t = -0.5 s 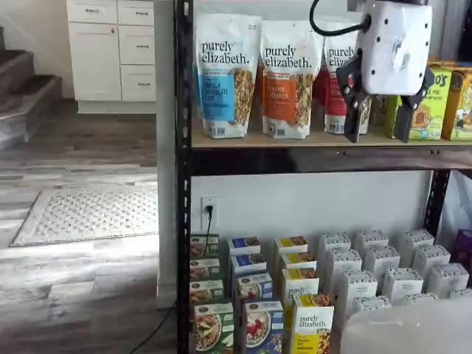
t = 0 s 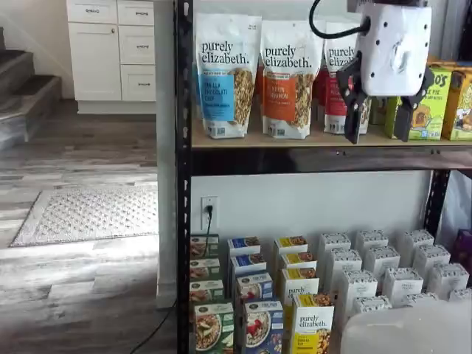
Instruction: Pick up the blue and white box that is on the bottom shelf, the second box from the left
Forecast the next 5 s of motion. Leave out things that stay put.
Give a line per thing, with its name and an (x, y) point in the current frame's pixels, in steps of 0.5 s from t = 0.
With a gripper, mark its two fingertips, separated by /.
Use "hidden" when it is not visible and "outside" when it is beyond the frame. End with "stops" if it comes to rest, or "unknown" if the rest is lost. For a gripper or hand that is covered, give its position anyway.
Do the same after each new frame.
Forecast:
white gripper with black fingers: (353, 142)/(403, 141) (343, 166)/(390, 164) (333, 189)/(377, 187) (322, 212)/(364, 210) (307, 238)/(346, 238) (293, 264)/(330, 265) (284, 282)/(322, 283) (274, 291)/(310, 291) (268, 297)/(303, 295) (263, 302)/(297, 300) (258, 310)/(291, 308)

